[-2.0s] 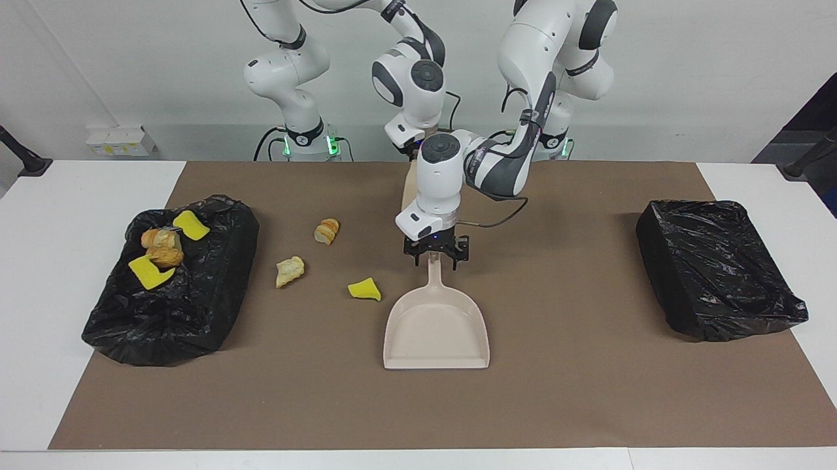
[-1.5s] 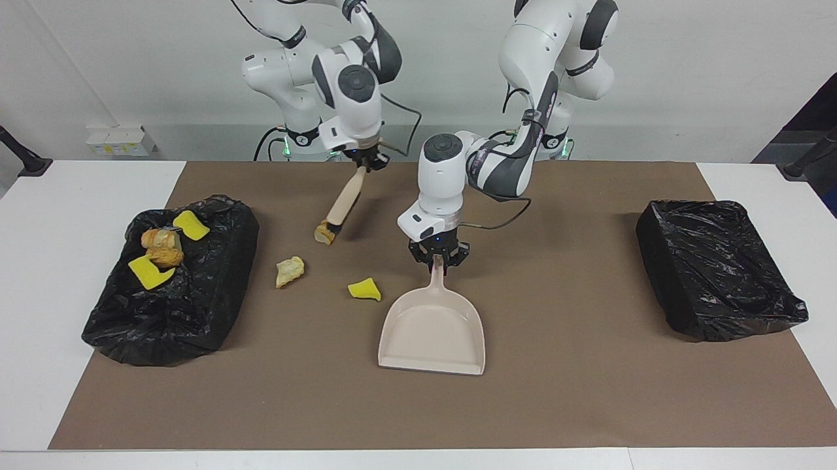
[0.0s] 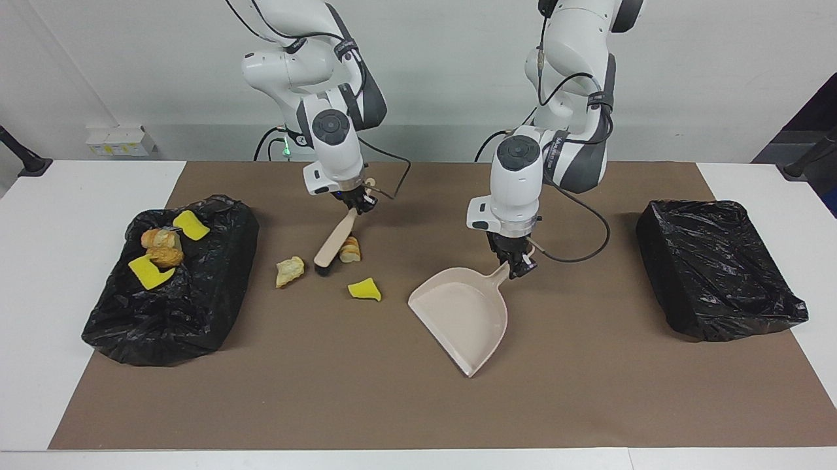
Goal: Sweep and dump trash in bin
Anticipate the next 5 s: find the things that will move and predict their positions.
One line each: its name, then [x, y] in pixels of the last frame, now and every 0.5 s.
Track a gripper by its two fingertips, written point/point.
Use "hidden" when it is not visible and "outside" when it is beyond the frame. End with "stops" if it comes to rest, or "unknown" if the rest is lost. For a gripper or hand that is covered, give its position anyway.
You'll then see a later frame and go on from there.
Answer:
beige dustpan: [462, 313] [455, 296] [448, 283] [443, 278] [442, 277] [442, 277] [442, 277] [442, 277] [442, 277] [447, 273] [468, 275]
beige hand brush: [339, 235] [379, 257] [410, 266] [374, 257] [294, 249] [275, 250] [330, 260] [398, 260] [398, 260] [387, 250] [403, 232]
yellow and green sponge piece: [365, 290] [408, 295] [443, 298] [452, 297] [451, 296] [451, 296] [451, 296] [451, 296] [452, 295] [452, 294] [473, 296]
small striped croissant: [349, 249] [399, 268] [438, 274] [449, 271] [449, 270] [449, 270] [449, 270] [449, 270] [450, 269] [454, 268] [474, 268]
pale bread chunk: [290, 270] [290, 270] [290, 270] [290, 270] [290, 270] [291, 271] [348, 278] [418, 278] [427, 280] [428, 277] [446, 277]
robot's left gripper: [505, 269]/[513, 277] [505, 264]/[511, 273] [495, 254]/[500, 263] [496, 254]/[500, 263] [495, 254]/[499, 263] [495, 254]/[499, 263] [495, 254]/[499, 263] [495, 254]/[499, 263] [495, 254]/[499, 263] [499, 256]/[502, 265] [522, 257]/[526, 266]
robot's right gripper: [353, 210]/[361, 213] [373, 234]/[382, 235] [426, 234]/[436, 234] [383, 219]/[393, 220] [295, 213]/[305, 216] [274, 214]/[284, 216] [329, 231]/[338, 231] [394, 232]/[403, 231] [391, 232]/[400, 230] [377, 218]/[386, 217] [395, 202]/[404, 201]

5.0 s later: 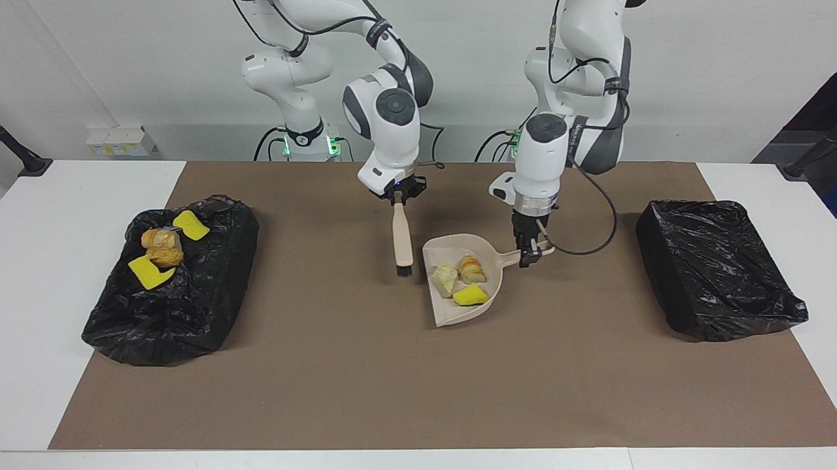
beige dustpan: [466, 275] [512, 263] [584, 255] [657, 248] [730, 240] [765, 229] [774, 220] [733, 222] [673, 242] [584, 277] [511, 304]
beige hand brush: [402, 234] [438, 202] [439, 198] stops
yellow and green sponge piece: [471, 296] [516, 284] [593, 275] [671, 266] [750, 257] [776, 249] [760, 252] [733, 266] [720, 271] stops
small striped croissant: [472, 269] [517, 256] [585, 247] [653, 239] [721, 230] [744, 229] [685, 265] [685, 265] hidden [685, 265] [685, 265]
pale bread chunk: [445, 278] [489, 263] [561, 257] [634, 252] [707, 247] [730, 242] [701, 245] hidden [694, 244] stops
robot's left gripper: [521, 257]/[524, 266] [569, 246]/[572, 256] [655, 231]/[664, 240] [734, 211]/[746, 220] [782, 198]/[796, 206] [830, 181]/outside outside [827, 171]/[836, 182] [736, 194]/[747, 204] [613, 217]/[627, 223] [496, 244]/[508, 246]
robot's right gripper: [393, 203]/[403, 203] [427, 177]/[436, 176] [434, 174]/[443, 174] [414, 171]/[445, 173] [362, 174]/[400, 177] [285, 181]/[328, 179] [216, 181]/[263, 180] [193, 180]/[240, 181] [187, 179]/[235, 180] [174, 176]/[221, 179] [175, 171]/[223, 173]

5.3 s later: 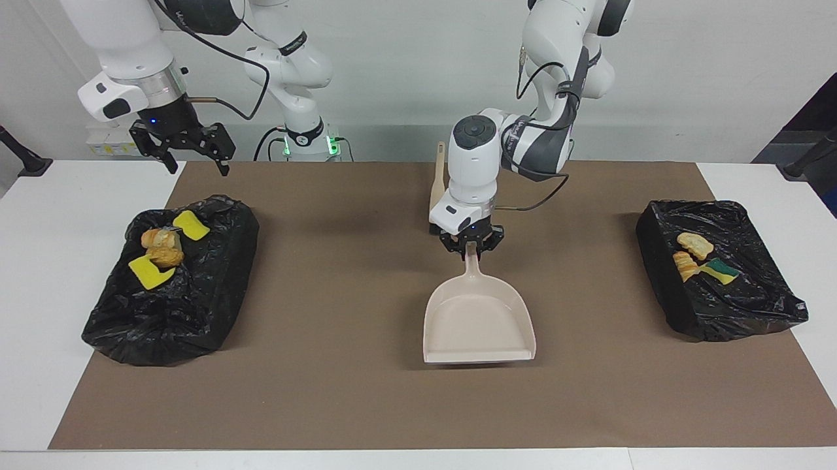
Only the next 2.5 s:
beige dustpan: [477, 316] [465, 318] [449, 317] stops
robot's left gripper: [465, 258]/[478, 258] [452, 262]/[465, 262] [440, 263]/[459, 264] [483, 260]/[522, 260] [568, 214]/[614, 217] [637, 147]/[688, 152]

